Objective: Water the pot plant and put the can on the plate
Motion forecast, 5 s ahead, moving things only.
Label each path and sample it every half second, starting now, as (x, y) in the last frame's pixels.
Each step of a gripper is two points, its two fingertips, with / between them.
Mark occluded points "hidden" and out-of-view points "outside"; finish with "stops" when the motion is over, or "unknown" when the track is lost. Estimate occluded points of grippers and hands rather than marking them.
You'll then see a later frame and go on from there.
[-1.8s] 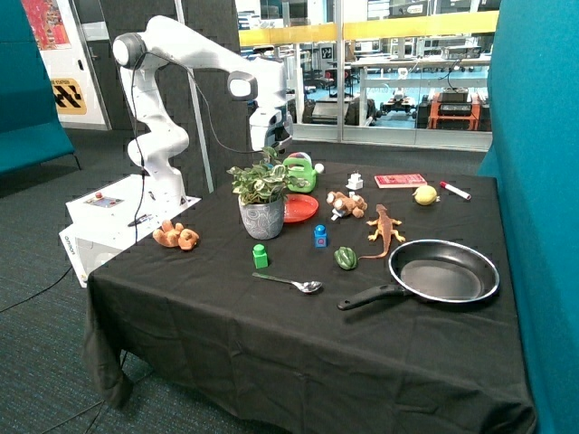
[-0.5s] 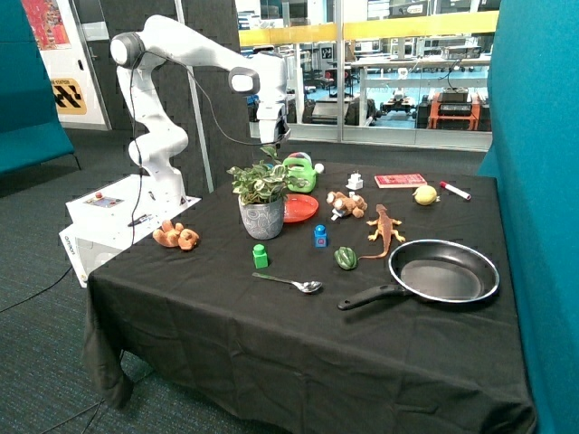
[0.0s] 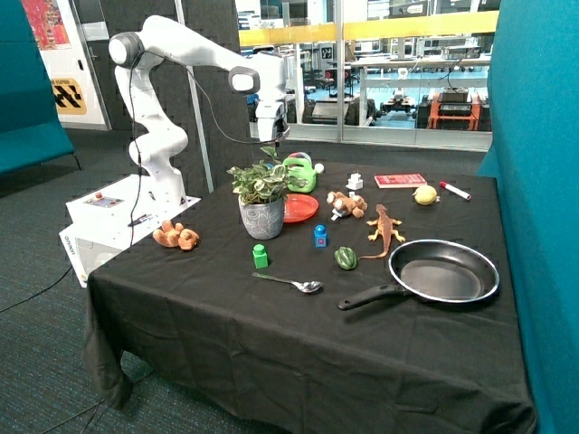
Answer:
gripper: (275, 151)/(277, 148) (276, 152)/(281, 148) (281, 152)/(286, 149) (286, 151)/(291, 147) (291, 151)/(294, 147) (292, 153)/(296, 150) (293, 158)/(297, 154) (295, 160)/(298, 156) stops

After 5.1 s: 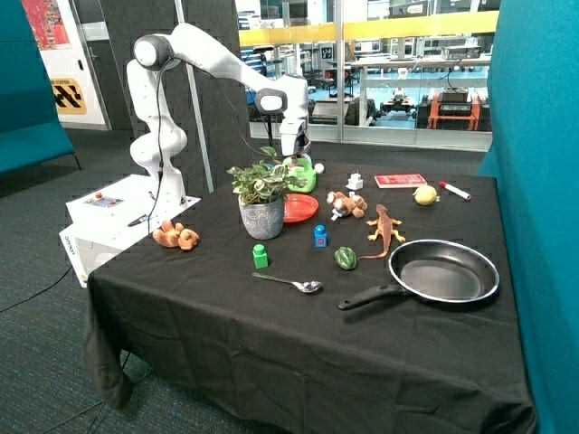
green watering can: (301, 175) (302, 174) (303, 172) (301, 166) (294, 159) (281, 155) (267, 153) (254, 151) (241, 152) (229, 155) (221, 161)
gripper: (297, 163)/(299, 160) (298, 162)/(299, 161) (299, 161)/(300, 160) (299, 153)/(300, 152) (292, 145)/(293, 144) (277, 140)/(278, 139) (264, 138)/(265, 137) (251, 137)/(252, 136) (238, 137)/(239, 136) (224, 139)/(226, 138) (215, 144)/(217, 143)

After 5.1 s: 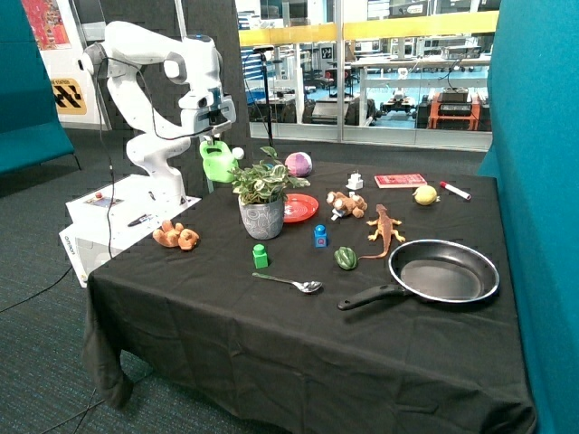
green watering can: (220, 162) (219, 166) (223, 169) (226, 172) (231, 168) (236, 163) (241, 158) (248, 158) (255, 158) (262, 161) (268, 164)
gripper: (214, 145)/(216, 144) (213, 149)/(216, 148) (220, 152)/(223, 151) (223, 156)/(226, 155) (224, 151)/(227, 150) (231, 146)/(234, 144) (237, 143)/(239, 142) (245, 142)/(247, 141) (252, 144)/(253, 143) (259, 147)/(260, 146) (265, 150)/(267, 149)

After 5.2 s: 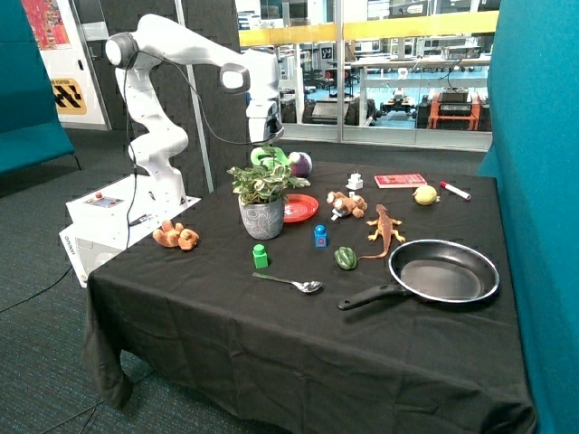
green watering can: (271, 165) (275, 171) (279, 176) (283, 182) (285, 187) (287, 191) stops
gripper: (268, 151)/(270, 150) (274, 156)/(275, 155) (275, 162)/(277, 160) (278, 166)/(279, 165) (280, 171)/(281, 170) (281, 174)/(282, 173) (282, 175)/(283, 173) (281, 176)/(282, 175) (279, 177)/(280, 175) (280, 176)/(281, 174) (280, 176)/(283, 171)

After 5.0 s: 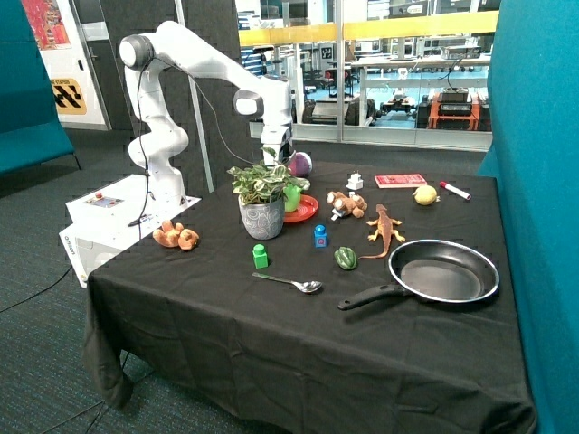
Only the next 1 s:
gripper: (280, 176)/(283, 171) (277, 171)/(281, 164) (271, 166)/(275, 160)

